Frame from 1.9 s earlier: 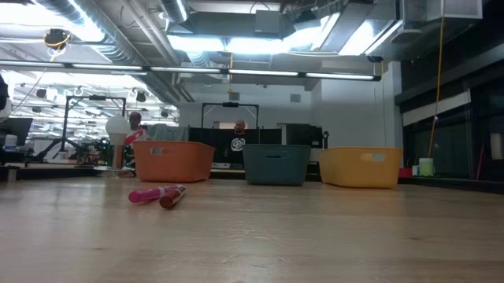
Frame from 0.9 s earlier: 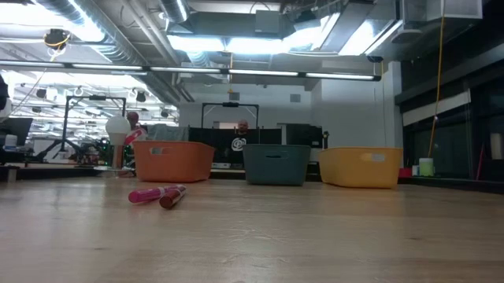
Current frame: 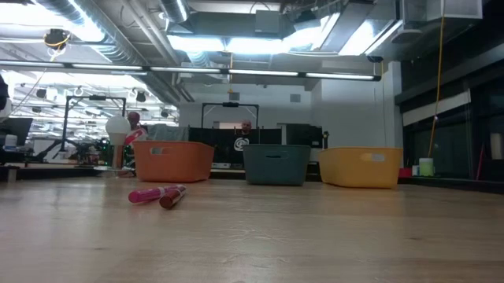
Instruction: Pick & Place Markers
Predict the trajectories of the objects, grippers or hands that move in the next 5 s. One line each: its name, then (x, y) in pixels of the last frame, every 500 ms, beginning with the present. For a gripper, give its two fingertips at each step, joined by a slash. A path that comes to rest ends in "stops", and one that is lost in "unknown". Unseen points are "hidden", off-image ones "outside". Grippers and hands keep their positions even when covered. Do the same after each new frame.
green marker: hidden hidden hidden hidden hidden (320, 2) (328, 10) (340, 23) (343, 45) (346, 72) (348, 99)
robot's right gripper: outside outside outside outside outside outside (320, 6)/(323, 8) (333, 22)/(336, 23) (336, 45)/(339, 46) (338, 70)/(341, 71) (341, 99)/(344, 99)

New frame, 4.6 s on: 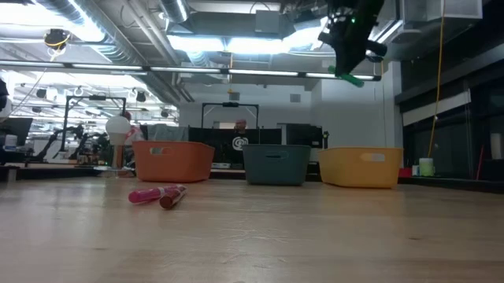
green marker: (346, 77) (350, 104) (358, 128) (362, 145) (365, 153) hidden hidden hidden hidden hidden hidden
robot's right gripper: (338, 76)/(342, 76) (342, 105)/(346, 105) (351, 130)/(355, 131) (355, 151)/(360, 151) (356, 152)/(362, 153) (355, 152)/(364, 153) (354, 148)/(361, 149) (352, 116)/(352, 116) (340, 53)/(340, 53) outside outside

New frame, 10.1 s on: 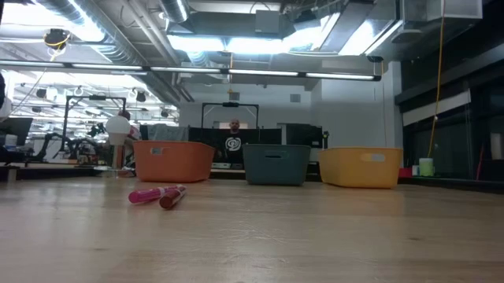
robot's left gripper: outside (161, 27)/(187, 16) (149, 45)/(181, 42) (137, 73)/(172, 75) (153, 98)/(184, 101) (162, 103)/(191, 106) (168, 101)/(195, 104) (151, 112)/(179, 114) (149, 137)/(178, 138) (144, 159)/(176, 159) (132, 173)/(164, 175)

